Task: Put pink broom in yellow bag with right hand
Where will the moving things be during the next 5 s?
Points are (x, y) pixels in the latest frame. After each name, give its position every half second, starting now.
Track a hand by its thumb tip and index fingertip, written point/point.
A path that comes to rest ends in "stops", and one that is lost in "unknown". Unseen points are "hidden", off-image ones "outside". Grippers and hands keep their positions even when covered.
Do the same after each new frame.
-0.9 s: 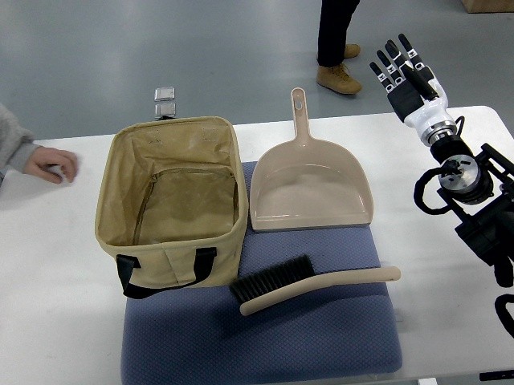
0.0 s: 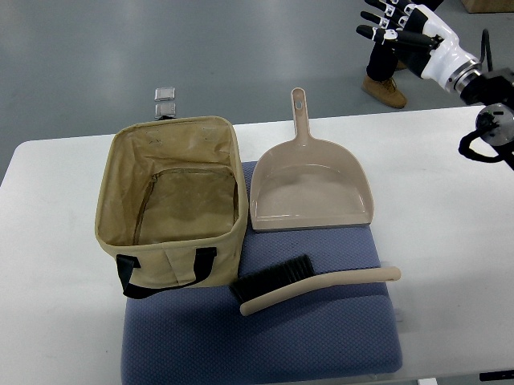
pink broom with black bristles: (310, 284) (310, 284) (310, 284) (310, 284) (310, 284) (310, 284) (311, 284) (310, 283) (326, 263) (342, 205) (305, 124)
black and white robot hand: (358, 30)/(373, 2) (361, 109)/(359, 74) (365, 189)/(346, 146) (368, 269)/(333, 217) (368, 284)/(339, 245) (367, 293)/(343, 265) (365, 290)/(344, 272) (362, 279)/(349, 268) (377, 248)/(365, 238) (399, 189)/(387, 180) (368, 109)/(356, 98)

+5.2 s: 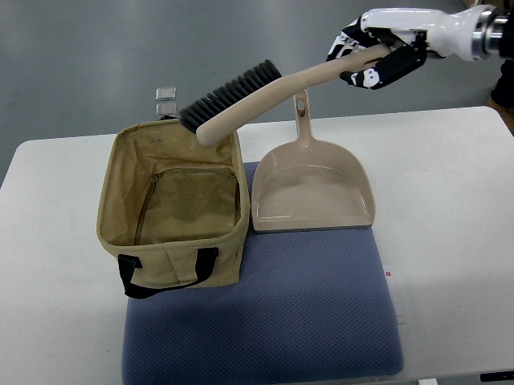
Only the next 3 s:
pink broom with black bristles: (278, 92) (210, 136) (198, 167) (194, 185) (189, 185) stops
black and white robot hand: (342, 76)/(331, 64) (260, 108)/(248, 97) (240, 136)/(227, 127) (245, 152)/(207, 112) (255, 91)/(216, 30) outside (376, 26)/(394, 18)

